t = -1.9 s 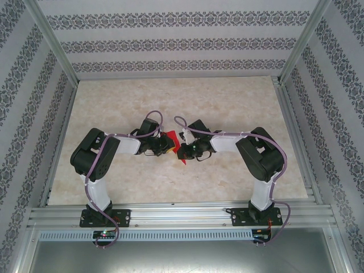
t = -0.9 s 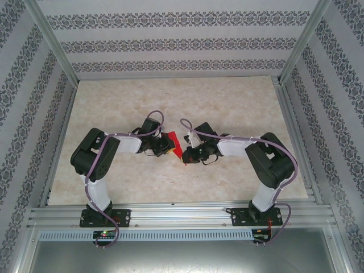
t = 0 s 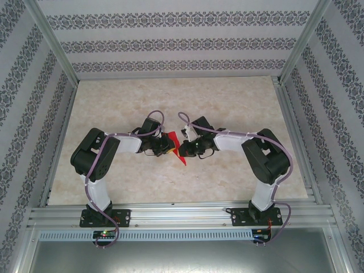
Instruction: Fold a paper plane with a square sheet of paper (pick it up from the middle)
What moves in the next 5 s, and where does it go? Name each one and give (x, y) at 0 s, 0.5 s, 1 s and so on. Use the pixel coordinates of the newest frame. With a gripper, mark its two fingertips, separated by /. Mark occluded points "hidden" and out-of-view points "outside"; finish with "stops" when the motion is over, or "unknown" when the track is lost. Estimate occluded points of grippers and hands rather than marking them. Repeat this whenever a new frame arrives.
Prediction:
robot's left gripper: (174, 148)/(175, 148) (174, 149)/(174, 148) (174, 149)/(175, 149) (174, 149)/(174, 149) (174, 149)/(175, 149) (174, 149)/(175, 149) (174, 149)/(175, 149) (173, 144)/(176, 143) (172, 142)/(174, 141) (168, 142)/(171, 141) (151, 131)/(153, 130)
robot's right gripper: (179, 155)/(179, 155) (183, 163)/(183, 163) (189, 168)/(189, 168) (177, 156)/(177, 156) (185, 164)/(185, 164) (184, 158)/(184, 158) (180, 157)/(180, 157) stops

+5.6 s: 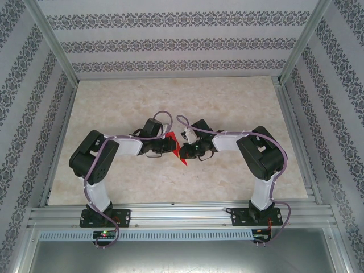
red folded paper: (173, 144) (173, 144) (174, 145) (174, 145) (174, 145) (174, 145) (174, 145) (180, 147) (186, 150) (183, 152) (182, 152)
robot's left gripper: (176, 147)/(177, 147) (175, 147)/(176, 147) (157, 135)/(158, 134) (147, 130)/(155, 126) (158, 140)/(175, 135) (166, 146)/(179, 144) (167, 150)/(172, 148) (179, 138)/(179, 138) (178, 152)/(178, 152) stops
robot's right gripper: (180, 158)/(180, 158) (180, 158)/(180, 158) (180, 158)/(180, 158) (180, 147)/(187, 147) (198, 139)/(214, 142) (203, 142)/(218, 145) (203, 142)/(218, 146) (202, 140)/(216, 145) (192, 147)/(203, 149) (182, 155)/(189, 155) (184, 159)/(192, 158)

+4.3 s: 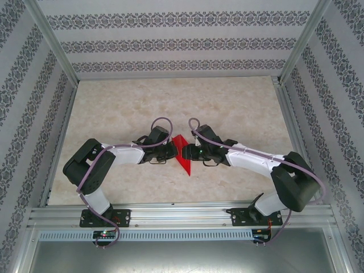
red folded paper: (183, 152) (183, 151) (182, 152) (182, 152) (184, 151) (185, 149) (185, 149) (183, 134) (182, 126) stops
robot's left gripper: (176, 153)/(177, 153) (177, 152)/(177, 152) (177, 152)/(177, 152) (177, 152)/(177, 152) (172, 150)/(177, 148) (142, 144)/(158, 137) (137, 148)/(155, 139) (136, 150)/(154, 142) (135, 152)/(153, 143) (135, 152)/(154, 144) (134, 145)/(153, 138)
robot's right gripper: (184, 154)/(192, 154) (184, 157)/(192, 157) (183, 161)/(190, 161) (182, 158)/(187, 158) (187, 158)/(187, 158) (187, 152)/(189, 152) (187, 154)/(190, 154) (187, 143)/(188, 143) (184, 129)/(185, 128) (183, 130)/(186, 130) (181, 125)/(189, 125)

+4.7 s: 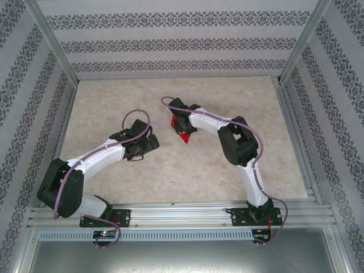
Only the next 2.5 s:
robot's left gripper: (135, 152)/(154, 144) (128, 137)/(147, 130) (98, 133)/(118, 125) (97, 136)/(117, 133) (105, 131)/(125, 130) (107, 128)/(126, 127)
robot's right gripper: (183, 130)/(187, 130) (187, 111)/(200, 111) (239, 110)/(260, 116) (244, 125)/(264, 129) (238, 124)/(258, 126) (237, 123)/(256, 124)

